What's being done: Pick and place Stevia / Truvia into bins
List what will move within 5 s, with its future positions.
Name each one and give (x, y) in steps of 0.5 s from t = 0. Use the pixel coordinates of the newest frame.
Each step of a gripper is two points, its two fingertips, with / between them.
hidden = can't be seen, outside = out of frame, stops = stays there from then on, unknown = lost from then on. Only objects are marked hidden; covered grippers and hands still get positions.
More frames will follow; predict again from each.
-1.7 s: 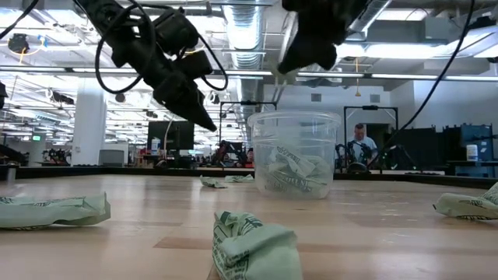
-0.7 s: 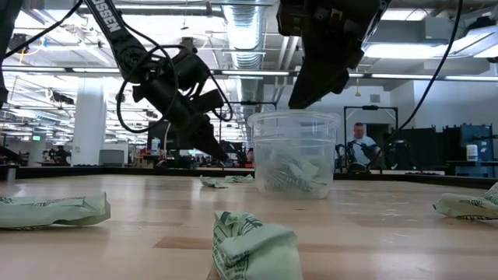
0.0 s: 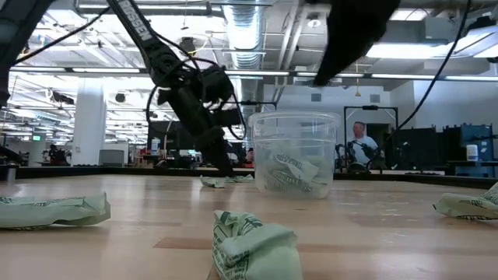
green sweetener packet: (239, 179) (239, 179) (240, 177) (245, 138) (266, 103) (282, 87) (291, 93) (296, 106) (296, 125) (296, 144) (296, 156)
robot's left gripper: (232, 176)/(233, 178) (231, 183)/(232, 185) (233, 184)/(233, 184) (237, 154)/(237, 154) (266, 81)/(266, 81) (280, 94)/(280, 94) (290, 106)/(290, 106) (290, 110)/(286, 108) (204, 108)/(192, 106) (199, 143)/(191, 145) (209, 170)/(199, 174)
robot's right gripper: (317, 88)/(318, 89) (336, 74)/(339, 74) (370, 108)/(373, 106) (373, 121)/(379, 119) (365, 117)/(372, 116) (361, 119)/(368, 118) (359, 120)/(366, 118) (361, 128)/(368, 127) (360, 128)/(367, 126) (366, 141)/(366, 141) (363, 132)/(362, 135)

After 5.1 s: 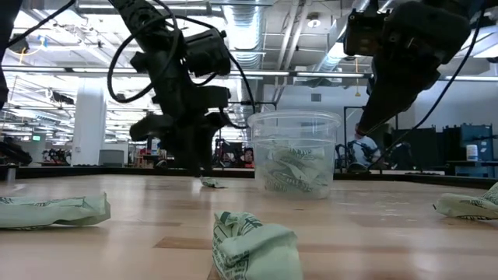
green sweetener packet: (212, 183) (216, 180) (210, 181) (240, 127) (270, 72) (283, 59) (290, 68) (292, 147) stops
robot's left gripper: (210, 173)/(200, 177) (210, 182)/(201, 185) (198, 185)/(197, 185) (218, 113)/(218, 113) (258, 73)/(258, 73) (268, 79)/(268, 79) (275, 90)/(275, 90) (279, 97)/(273, 94) (215, 97)/(205, 93) (166, 124)/(154, 119) (178, 120)/(168, 116)
robot's right gripper: (361, 131)/(360, 134) (354, 126)/(354, 131) (351, 125)/(351, 129) (351, 125)/(350, 129) (344, 125)/(345, 128) (344, 125)/(344, 128) (341, 125)/(342, 128) (341, 125)/(342, 128) (347, 143)/(348, 142) (322, 160)/(324, 160) (305, 182)/(308, 177)

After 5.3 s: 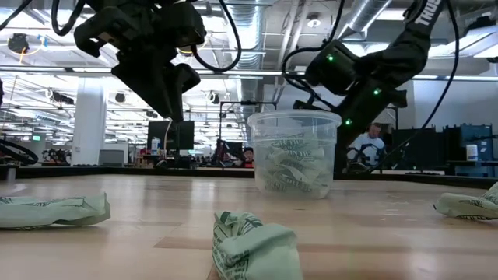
green sweetener packet: hidden hidden hidden hidden hidden hidden hidden hidden hidden (300, 135) (291, 77)
robot's left gripper: (180, 121)/(169, 117) (180, 121)/(170, 118) (181, 122)/(171, 118) (180, 122)/(171, 119) (172, 123)/(165, 118) (186, 115)/(180, 110) (188, 115)/(184, 110) stops
robot's right gripper: (290, 187)/(293, 180) (287, 186)/(288, 182) (284, 183)/(285, 180) (285, 182)/(285, 181) (286, 169)/(286, 169) (285, 180)/(285, 178) (280, 176)/(279, 172) (278, 183)/(278, 180) (280, 184)/(280, 183) (272, 159)/(272, 159) (294, 87)/(294, 87)

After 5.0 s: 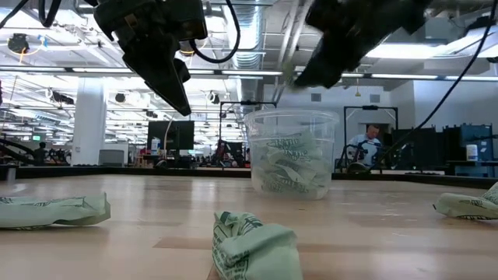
green sweetener packet: (291, 77) (288, 92) (296, 117) (313, 141) (317, 142) stops
green sweetener packet: (50, 212) (50, 212) (50, 212) (50, 212) (50, 212) (50, 212) (50, 212) (49, 211) (52, 203) (68, 197) (152, 126)
robot's left gripper: (188, 113)/(184, 108) (189, 109)/(185, 105) (191, 108)/(187, 103) (179, 92)/(171, 84) outside (92, 47)/(43, 11) (86, 157)/(50, 150) (59, 201)/(17, 204) (60, 209)/(27, 217) (67, 209)/(63, 210) (144, 135)/(144, 135)
robot's right gripper: (294, 87)/(294, 87) (300, 98)/(299, 98) (301, 105)/(297, 108) (324, 88)/(321, 90) (342, 108)/(342, 109) (337, 129)/(338, 129) (330, 126)/(331, 126) (330, 125)/(331, 125) stops

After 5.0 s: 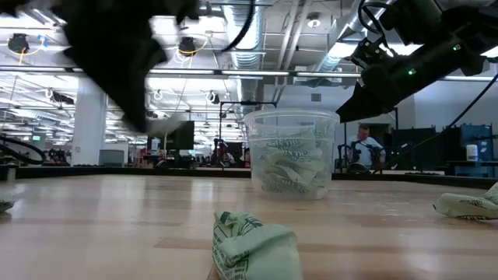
green sweetener packet: (152, 126) (274, 78) (283, 86) (283, 90) (286, 138) stops
robot's left gripper: (144, 135)/(144, 135) (271, 85)/(271, 85) (282, 93)/(282, 93) (286, 91)/(286, 90) (272, 68)/(272, 63) (159, 32)/(153, 25) outside outside outside outside outside
robot's right gripper: (328, 122)/(329, 122) (328, 122)/(329, 122) (341, 116)/(337, 118) stops

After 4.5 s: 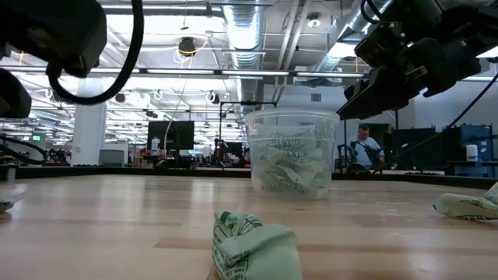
green sweetener packet: hidden hidden hidden hidden (133, 58) (198, 54) (267, 61) (305, 66) (297, 103) (292, 134) (292, 134)
robot's left gripper: outside outside outside (15, 101)/(14, 101) (149, 53)/(149, 53) (197, 52)/(197, 52) (293, 58)/(293, 58) (306, 71)/(306, 71) (307, 75)/(307, 73) (259, 88)/(258, 79) (155, 31)/(131, 15)

